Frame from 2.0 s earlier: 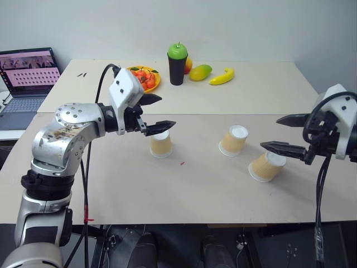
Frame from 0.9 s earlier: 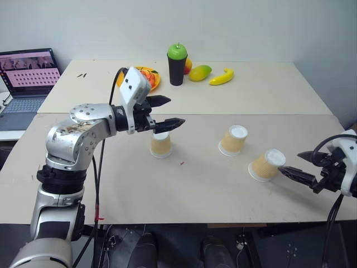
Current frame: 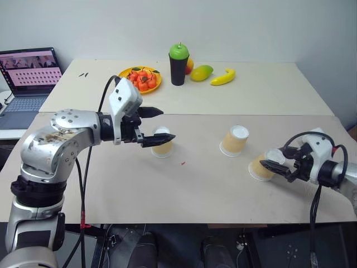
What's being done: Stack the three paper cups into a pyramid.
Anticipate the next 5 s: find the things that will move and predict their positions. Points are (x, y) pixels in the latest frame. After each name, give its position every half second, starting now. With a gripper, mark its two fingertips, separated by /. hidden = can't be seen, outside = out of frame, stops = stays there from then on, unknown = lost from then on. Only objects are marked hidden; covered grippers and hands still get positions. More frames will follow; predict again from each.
tan paper cup: (267, 166) (254, 156) (203, 162) (190, 159) stops
tan paper cup: (233, 141) (233, 141) (233, 141) (233, 141) (233, 141) (233, 140) (231, 139) (229, 138) (228, 137) (227, 141) (228, 155)
left gripper: (176, 136)/(164, 113) (166, 149)/(156, 125) (174, 156)/(165, 129) (175, 155)/(165, 128) (176, 152)/(166, 126) (177, 150)/(167, 124) (174, 149)/(164, 121) stops
right gripper: (259, 161)/(277, 149) (248, 153)/(267, 142) (195, 162)/(209, 146) (181, 164)/(195, 143) (196, 167)/(207, 144) (223, 161)/(230, 140) (232, 145)/(243, 127) (231, 137)/(242, 122) (223, 136)/(235, 120) (220, 140)/(231, 124) (221, 155)/(228, 137)

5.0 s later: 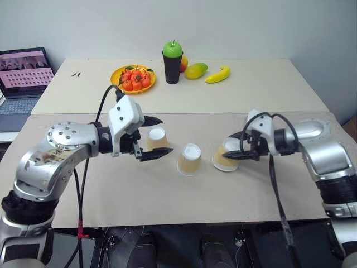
tan paper cup: (228, 155) (220, 158) (215, 158) (214, 158) (215, 159) stops
tan paper cup: (160, 142) (160, 142) (160, 142) (160, 142) (160, 142) (160, 142) (160, 142) (162, 142) (168, 139) (171, 137) (187, 131)
left gripper: (173, 149)/(163, 122) (173, 148)/(163, 121) (173, 147)/(162, 120) (174, 146)/(162, 119) (174, 146)/(163, 118) (162, 144)/(150, 118) (142, 155)/(123, 142) (151, 148)/(131, 136) (168, 141)/(151, 128) (176, 135)/(160, 121) (193, 129)/(180, 113)
right gripper: (221, 155)/(228, 137) (214, 159)/(220, 140) (209, 159)/(215, 140) (212, 152)/(219, 131) (222, 139)/(228, 116) (244, 130)/(248, 104) (244, 129)/(249, 107) (256, 136)/(257, 114) (258, 139)/(263, 117) (259, 138)/(266, 116) (259, 141)/(266, 118)

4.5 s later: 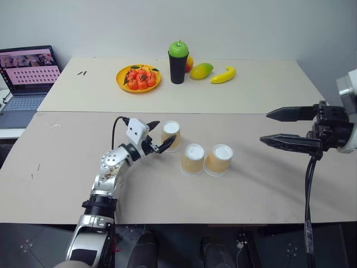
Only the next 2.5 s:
tan paper cup: (171, 137) (187, 131) (203, 126) (213, 138) (216, 137) (213, 143)
left gripper: (176, 135)/(160, 121) (193, 129)/(180, 113) (210, 122)/(200, 105) (219, 136)/(212, 117) (224, 135)/(216, 116) (225, 137)/(215, 112)
right gripper: (259, 138)/(266, 116) (259, 141)/(266, 118) (259, 143)/(267, 121) (259, 146)/(268, 123) (261, 144)/(272, 121) (263, 141)/(274, 118)

